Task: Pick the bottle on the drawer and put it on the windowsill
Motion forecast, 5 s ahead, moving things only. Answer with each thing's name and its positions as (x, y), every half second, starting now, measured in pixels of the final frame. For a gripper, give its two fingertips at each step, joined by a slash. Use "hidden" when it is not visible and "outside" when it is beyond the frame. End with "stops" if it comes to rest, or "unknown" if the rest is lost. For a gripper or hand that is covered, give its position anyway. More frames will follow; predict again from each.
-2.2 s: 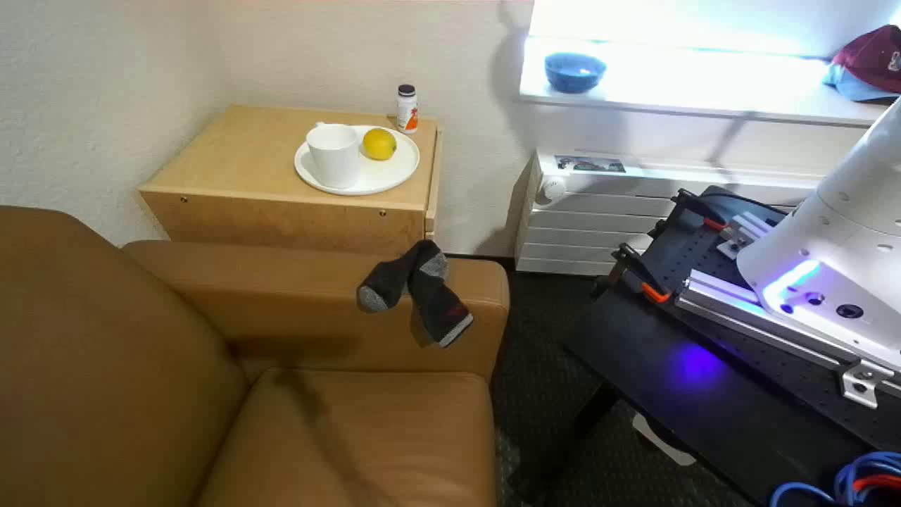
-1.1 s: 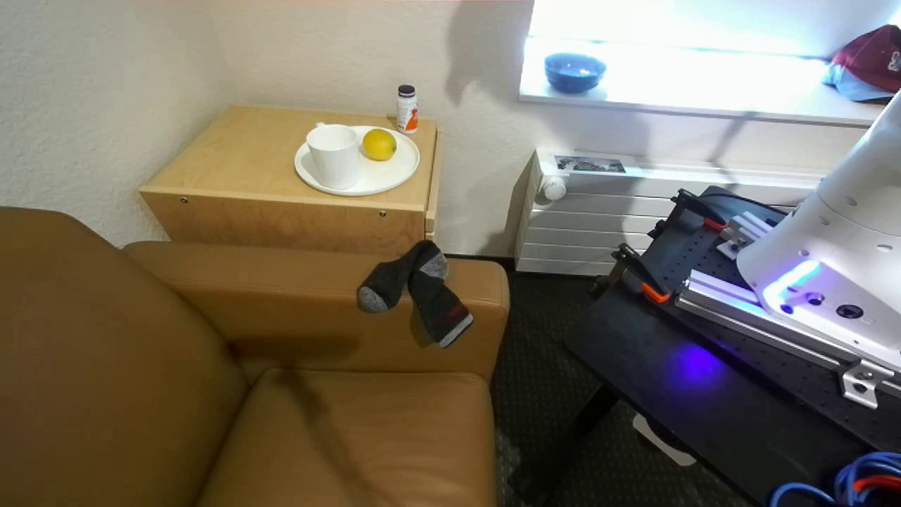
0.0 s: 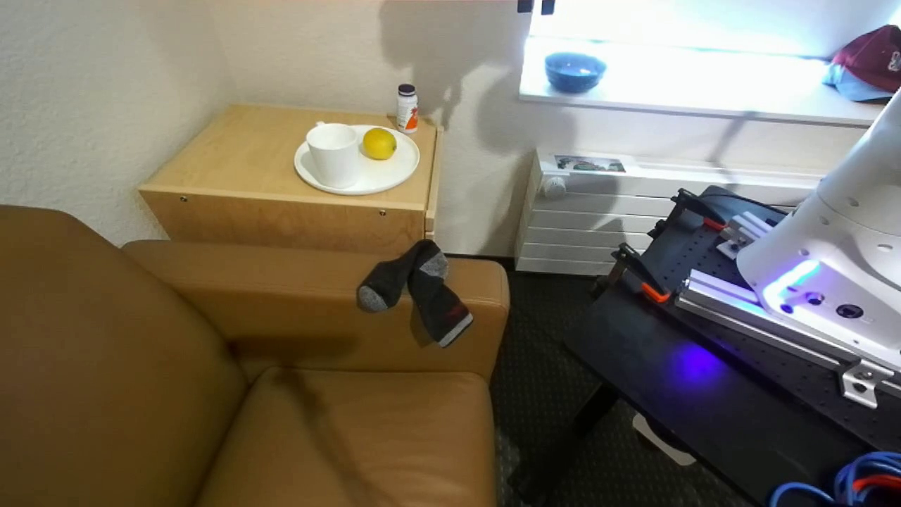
gripper: (545, 16)/(526, 14) (472, 56)/(437, 54) (445, 61)/(404, 61) (446, 87)/(406, 84) (433, 89)/(396, 79) (437, 89)/(399, 81) (431, 82)/(393, 77) (428, 91)/(392, 86) (428, 104)/(393, 99) (425, 110)/(397, 105) (421, 112)/(401, 107)

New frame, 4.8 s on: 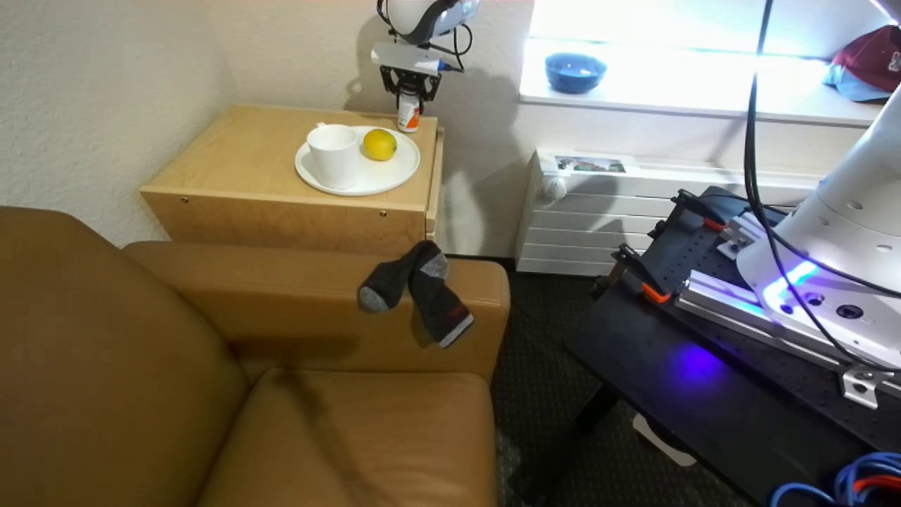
small white bottle with orange label: (408, 108) (443, 89) (479, 70) (517, 60) (556, 81) (567, 84) (647, 78) (699, 62) (672, 60) (667, 63) (671, 69)
gripper: (420, 111)/(400, 107) (429, 103)/(408, 100) (481, 66)/(458, 69) (532, 65)/(509, 68) (565, 84)/(542, 85) (580, 92)/(559, 92) (662, 88)/(646, 88) (712, 67)/(698, 66) (675, 70)/(670, 66) (667, 75)/(668, 67) (672, 87)/(677, 81)

